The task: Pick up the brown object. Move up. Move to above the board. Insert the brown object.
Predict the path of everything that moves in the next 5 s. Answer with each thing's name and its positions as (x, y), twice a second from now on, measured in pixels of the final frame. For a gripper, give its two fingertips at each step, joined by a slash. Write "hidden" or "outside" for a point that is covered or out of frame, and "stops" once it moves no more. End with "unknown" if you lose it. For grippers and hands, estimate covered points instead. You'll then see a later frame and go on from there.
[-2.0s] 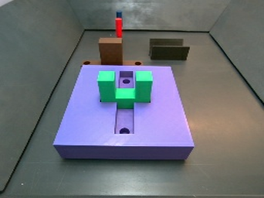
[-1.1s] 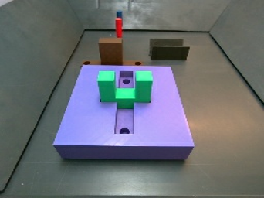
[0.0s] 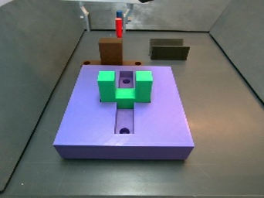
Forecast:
brown T-shaped block: (112, 56) (112, 56) (113, 56) (113, 56) (113, 56) (116, 54) (119, 51) (118, 53) (119, 40) hidden hidden
gripper: (123, 31)/(90, 30) (126, 31)/(94, 30) (130, 47)/(100, 47) (130, 52)/(101, 51) (130, 52)/(101, 51) (122, 49)/(109, 49) (125, 46)/(112, 46) (125, 47)/(111, 47) (124, 31)/(110, 31) outside outside

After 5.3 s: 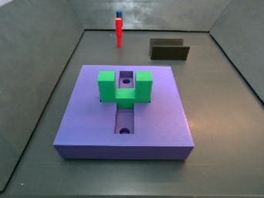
brown T-shaped block: hidden hidden hidden (129, 2) (125, 25) (126, 47) (131, 63) (132, 68) (129, 72) (128, 81) (127, 90)
gripper: outside outside outside outside outside (123, 21)/(124, 13) (130, 40)/(130, 31) (132, 47)/(131, 37) (127, 48)/(126, 37) (127, 61)/(126, 51) (125, 70)/(125, 60)

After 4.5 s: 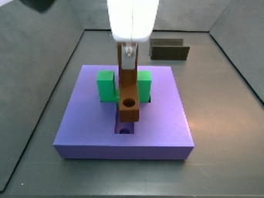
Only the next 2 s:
brown T-shaped block: (128, 81) (127, 90) (126, 93) (125, 97) (125, 99)
gripper: (127, 61)/(126, 51) (125, 70)/(125, 60) (127, 76)/(127, 65) (122, 77)/(124, 66) (126, 85)/(127, 73)

